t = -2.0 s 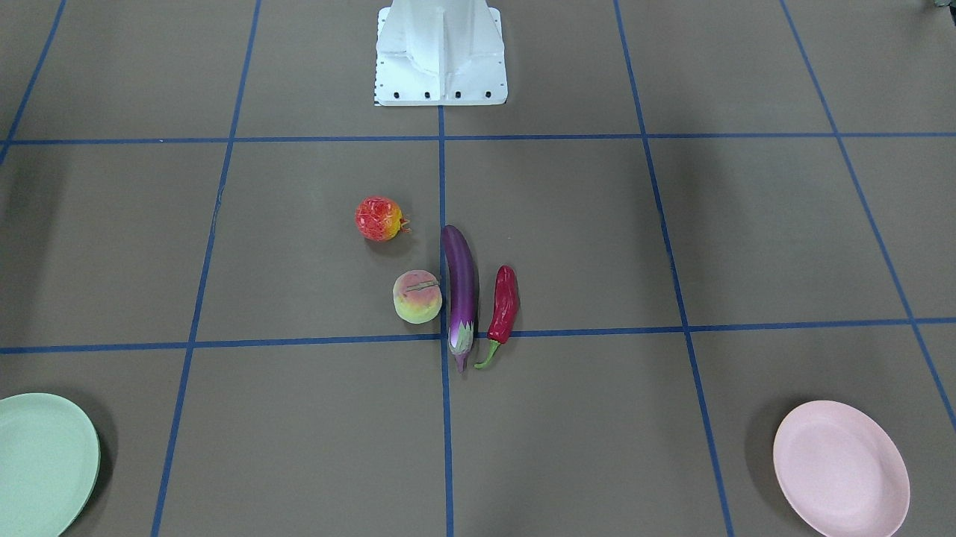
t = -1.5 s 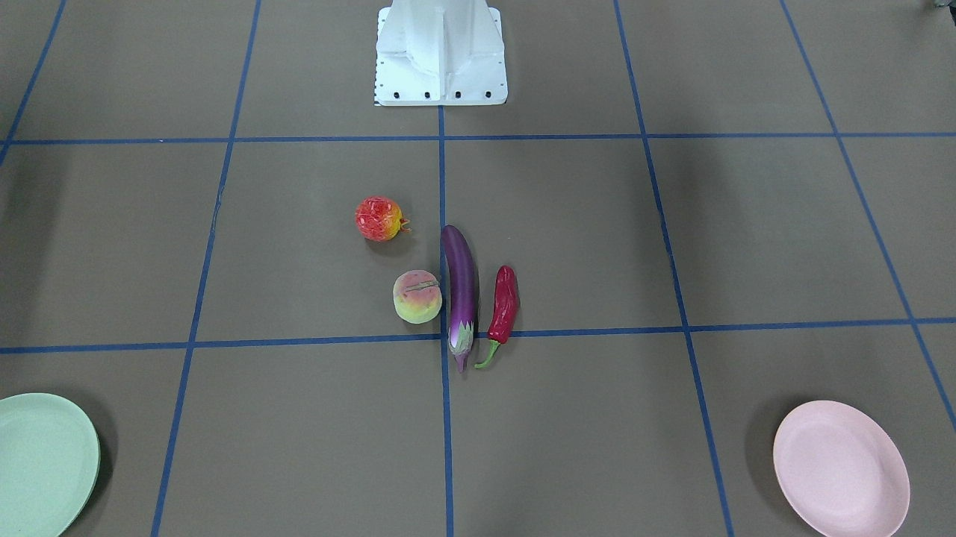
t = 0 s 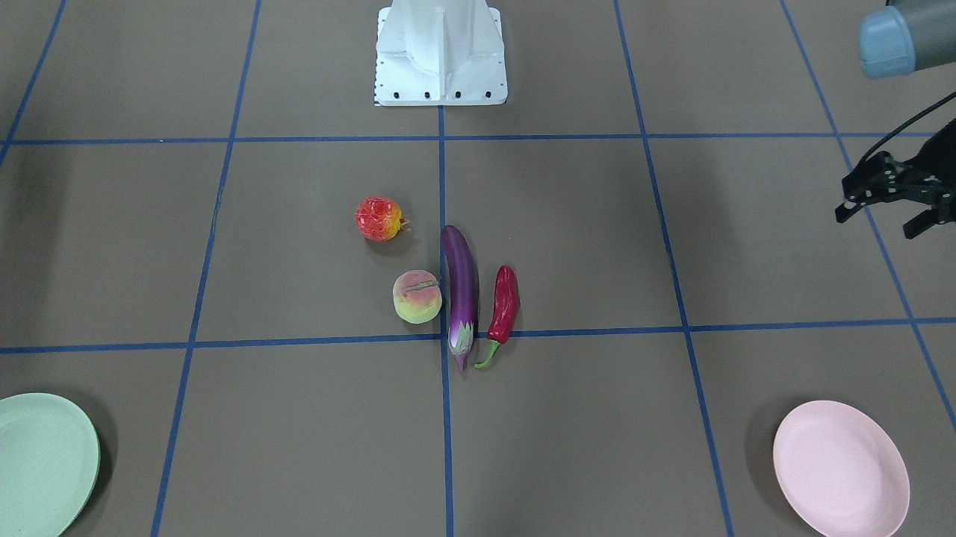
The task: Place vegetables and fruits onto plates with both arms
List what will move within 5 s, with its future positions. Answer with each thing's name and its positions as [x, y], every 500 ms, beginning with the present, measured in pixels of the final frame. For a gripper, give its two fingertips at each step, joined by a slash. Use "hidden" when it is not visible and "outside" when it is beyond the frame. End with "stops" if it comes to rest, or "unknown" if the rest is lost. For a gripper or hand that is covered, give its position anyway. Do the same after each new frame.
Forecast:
red chili pepper: [502, 310] [502, 310] [502, 310] [502, 310] [502, 310] [502, 310] [502, 310] [503, 311] [520, 319] [538, 327] [590, 334]
robot's left gripper: [903, 235]/[839, 219] [767, 245]/[709, 237] [637, 274]/[580, 275] [553, 308]/[501, 310] [524, 307]/[473, 308] [527, 308]/[475, 310] [529, 311]/[481, 313] [528, 310]/[482, 312] [515, 310]/[489, 311] [523, 317]/[504, 318] [590, 331]/[570, 333]

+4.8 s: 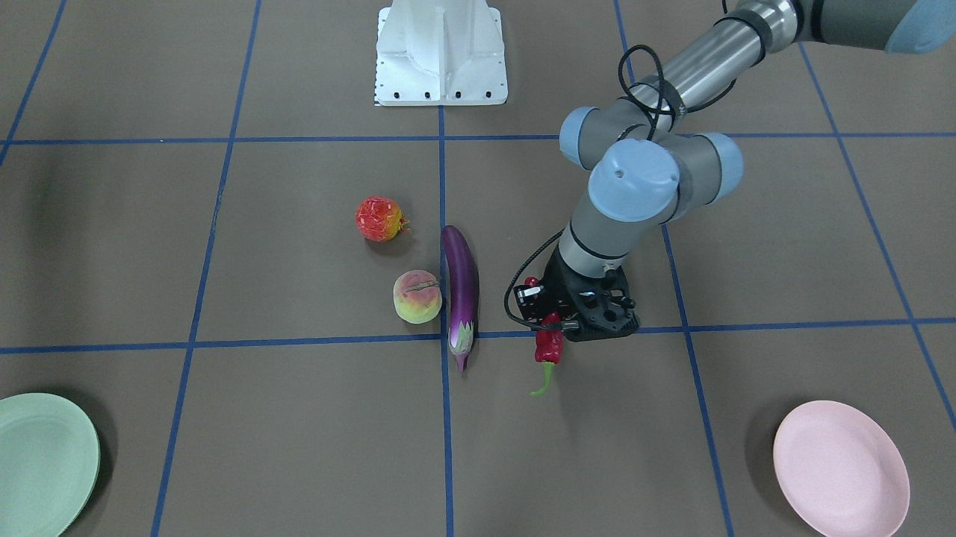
red chili pepper: [547, 331] [638, 338] [723, 344] [777, 348] [802, 352] [815, 356] [822, 359] [824, 360] [825, 361] [839, 383] [862, 421]
red-yellow pomegranate: [379, 219] [379, 219] [379, 219] [379, 219] [379, 219] [379, 219] [379, 219] [379, 219] [379, 219] [364, 231] [338, 251]
robot's left gripper: [554, 325]/[534, 327] [636, 332]/[616, 333] [726, 336]/[706, 337] [785, 342]/[763, 343] [802, 343]/[780, 344] [814, 347]/[792, 349] [823, 351]/[801, 352] [824, 352]/[802, 353] [826, 352]/[804, 354] [832, 357]/[810, 359] [859, 401]/[837, 405]
robot's right gripper: outside [40, 255]/outside [208, 227]/[146, 228] [320, 204]/[265, 205] [370, 187]/[318, 190] [387, 196]/[336, 198] [396, 202]/[345, 204] [397, 212]/[346, 214] [399, 219]/[351, 221] [396, 225]/[353, 227] [383, 244]/[338, 244]

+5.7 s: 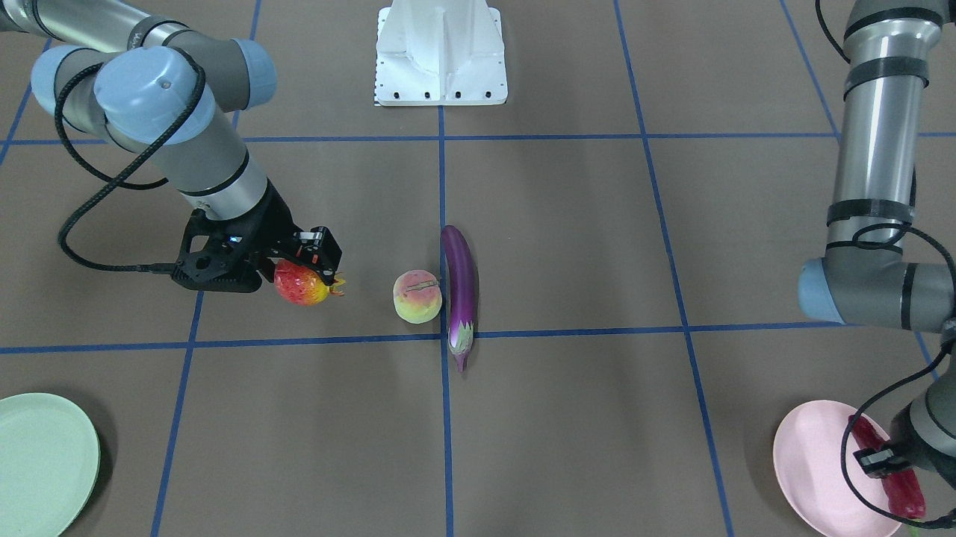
red chili pepper: [893, 473] [870, 473] [859, 473] stops
red-yellow pomegranate: [303, 279] [237, 318] [144, 365] [36, 416] [16, 442] [2, 460] stops
purple eggplant: [460, 295] [460, 295] [460, 295] [460, 295] [460, 295] [460, 295] [460, 295] [460, 295] [460, 295] [463, 297] [479, 305]
robot's left gripper: [895, 466]/[872, 472] [879, 468]/[841, 476] [897, 475]/[829, 487] [840, 456]/[770, 470] [673, 388]/[609, 401] [560, 322]/[501, 333] [521, 293]/[463, 300] [486, 242]/[432, 245] [482, 239]/[431, 241] [484, 251]/[435, 253] [477, 258]/[444, 260]
robot's right gripper: [327, 281]/[277, 278] [267, 313]/[212, 313] [175, 362]/[113, 366] [69, 410]/outside [37, 441]/outside [19, 456]/outside [22, 455]/outside [28, 450]/outside [55, 415]/outside [72, 395]/outside [94, 381]/[17, 390]

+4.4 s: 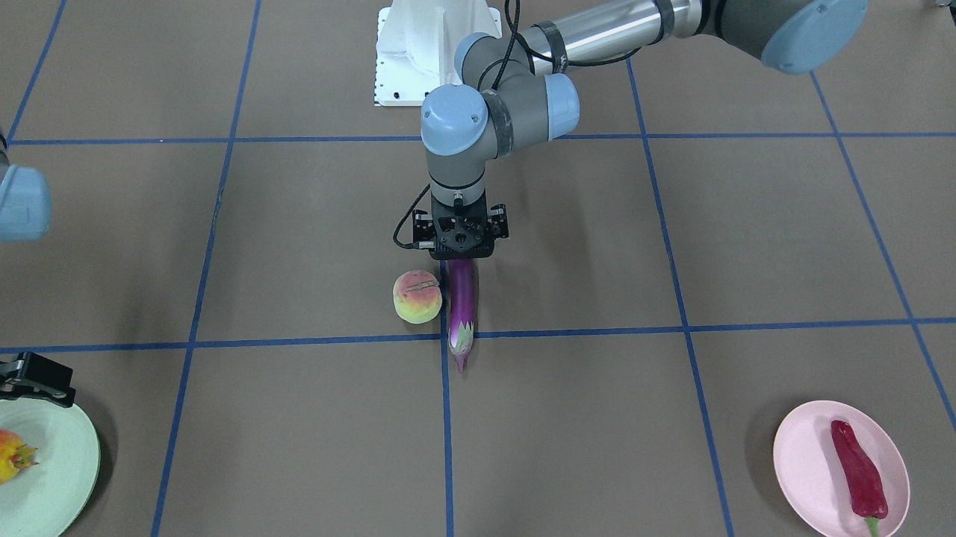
purple eggplant: [460, 295] [476, 303] [492, 312] [542, 333] [637, 373] [733, 412] [800, 440] [832, 453] [853, 459] [852, 463] [849, 467]
pink-yellow peach: [417, 297] [417, 297] [417, 297] [417, 297] [417, 297] [417, 297] [417, 297] [416, 300] [415, 307] [328, 349] [236, 392]
robot's left gripper: [484, 249]/[434, 251] [482, 257]/[440, 259] [474, 263]/[452, 264] [538, 282]/[515, 287] [648, 313]/[623, 321] [755, 370]/[730, 377] [803, 396]/[777, 403] [826, 406]/[800, 413] [841, 414]/[815, 421] [855, 430]/[830, 436] [850, 435]/[820, 442]
robot's right gripper: [69, 398]/outside [88, 384]/[10, 394] [136, 363]/[64, 371] [230, 329]/[163, 333] [342, 309]/[280, 309] [427, 311]/[368, 308] [442, 300]/[387, 297] [438, 299]/[388, 295] [437, 307]/[389, 302] [402, 333]/[349, 325] [318, 376]/[258, 371]

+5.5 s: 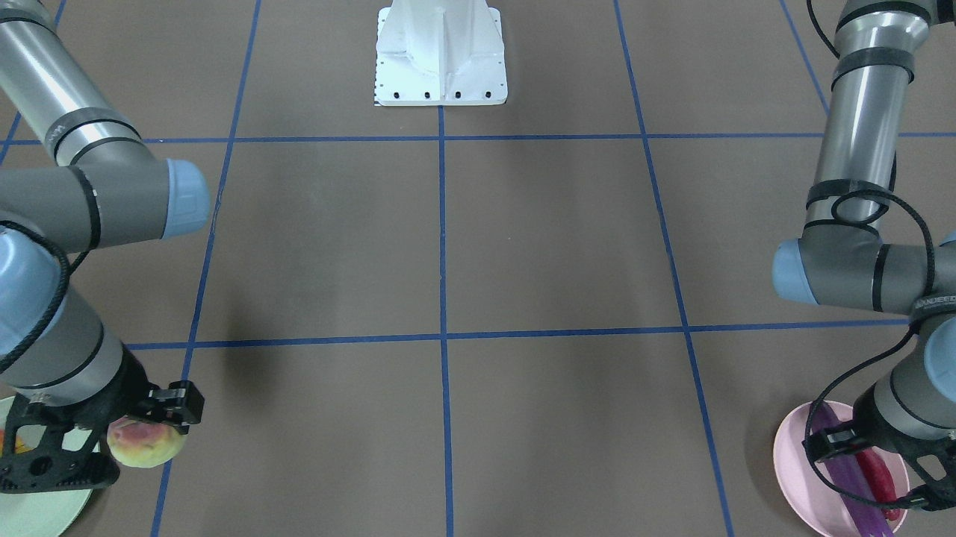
pink-yellow peach: [145, 436] [56, 468] [32, 476] [38, 474] [44, 473] stops
robot's left gripper: [879, 440]/[816, 455] [879, 439]/[813, 455] [880, 441]/[813, 457] [891, 438]/[823, 451] outside/[909, 387] outside outside outside outside outside outside
robot's right gripper: [184, 424]/[115, 427] [90, 458]/[20, 467] [68, 465]/outside [81, 441]/outside [8, 365]/outside outside outside outside outside outside outside

